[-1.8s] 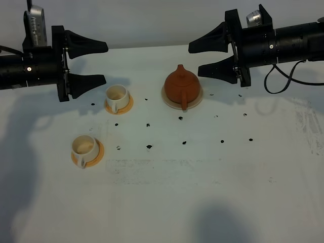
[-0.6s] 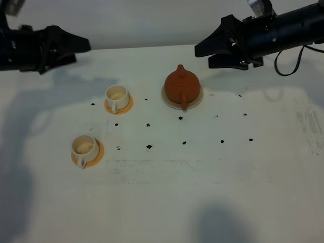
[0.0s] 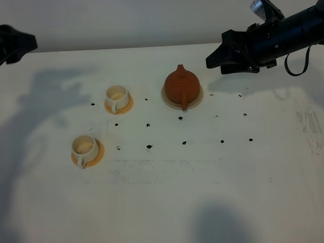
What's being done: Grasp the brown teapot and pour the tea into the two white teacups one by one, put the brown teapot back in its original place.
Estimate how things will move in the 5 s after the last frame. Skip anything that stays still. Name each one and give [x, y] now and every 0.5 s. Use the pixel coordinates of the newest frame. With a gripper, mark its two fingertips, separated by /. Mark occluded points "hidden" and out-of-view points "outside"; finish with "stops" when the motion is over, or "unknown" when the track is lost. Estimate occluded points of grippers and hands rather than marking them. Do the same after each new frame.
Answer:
left gripper: [37, 43]/[21, 55] [12, 77]/[12, 89] outside outside outside outside outside outside outside outside outside
right gripper: [207, 63]/[221, 70] [193, 67]/[211, 68] [187, 63]/[205, 61] [182, 63]/[199, 60] [176, 68]/[194, 64] [174, 72]/[193, 69] [174, 79]/[194, 76] [175, 85]/[195, 82] [179, 84]/[200, 82] [183, 82]/[204, 82] [175, 90]/[197, 92]

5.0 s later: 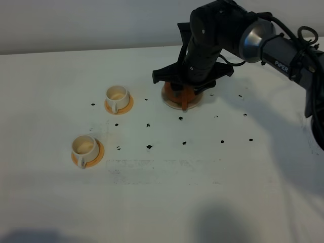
brown teapot: [182, 87] [182, 87] [182, 87] [182, 87] [182, 87] [182, 87] [182, 87] [182, 88] [181, 86] [177, 84] [162, 80]
right gripper: [176, 90]/[197, 92] [173, 92]/[196, 92] [172, 94]/[195, 94] [172, 96]/[195, 95] [172, 96]/[194, 95] [173, 97]/[194, 96] [177, 98]/[191, 97] [181, 99]/[188, 98] [182, 97]/[189, 96] [180, 95]/[186, 93] [168, 92]/[173, 89]

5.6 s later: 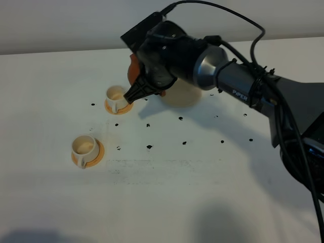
brown teapot: [146, 75] [143, 77] [141, 79] [138, 81] hidden hidden hidden [138, 83] [139, 82] stops
right gripper: [154, 89]/[159, 85] [152, 89]/[157, 85] [151, 90]/[155, 86] [150, 91]/[153, 86] [151, 92]/[153, 86] [152, 92]/[153, 86] [152, 90]/[154, 85] [153, 88]/[154, 83] [154, 86]/[155, 81] [156, 84]/[156, 79] [156, 82]/[155, 76]

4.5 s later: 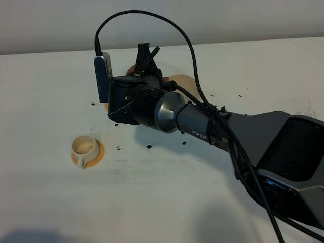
brown teapot: [141, 81] [141, 80] [141, 79] [141, 78] [142, 77] [142, 77] [142, 76] [142, 75] [141, 78] [140, 80] [141, 90]
right gripper: [156, 84]/[156, 78] [156, 82]/[155, 76] [156, 80]/[155, 74] [156, 78]/[155, 72] [157, 77]/[155, 71] [157, 75]/[155, 70] [157, 74]/[155, 69] [157, 73]/[155, 67] [156, 79]/[155, 73] [153, 87]/[155, 81] [152, 99]/[156, 94]

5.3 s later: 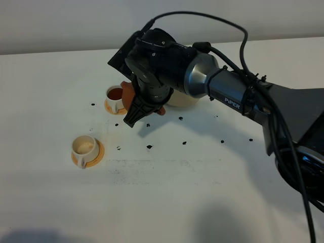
brown teapot: [141, 97] [140, 106] [135, 96] [129, 118] [123, 146] [118, 143] [118, 145] [114, 146] [107, 139] [109, 138] [111, 136]
right gripper: [152, 107]/[156, 103] [149, 117]/[153, 113] [146, 107]/[150, 102] [142, 128]/[146, 123] [140, 155]/[144, 149] [137, 150]/[139, 144] [138, 152]/[140, 146] [134, 151]/[135, 145] [127, 144]/[129, 138] [128, 143]/[130, 137] [130, 141]/[131, 135]

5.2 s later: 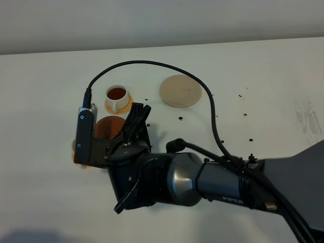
brown teapot: [112, 136] [112, 136] [112, 136] [112, 134] [111, 132] [111, 130] [112, 128] [112, 126] [109, 126] [106, 126] [102, 127]
right gripper: [130, 141]/[131, 135] [130, 140]/[130, 134] [130, 139]/[130, 133] [130, 137]/[129, 131] [130, 135]/[129, 128] [130, 131]/[129, 125] [131, 128]/[129, 122] [130, 126]/[128, 120] [127, 125]/[125, 119] [124, 124]/[122, 118] [121, 124]/[118, 118]

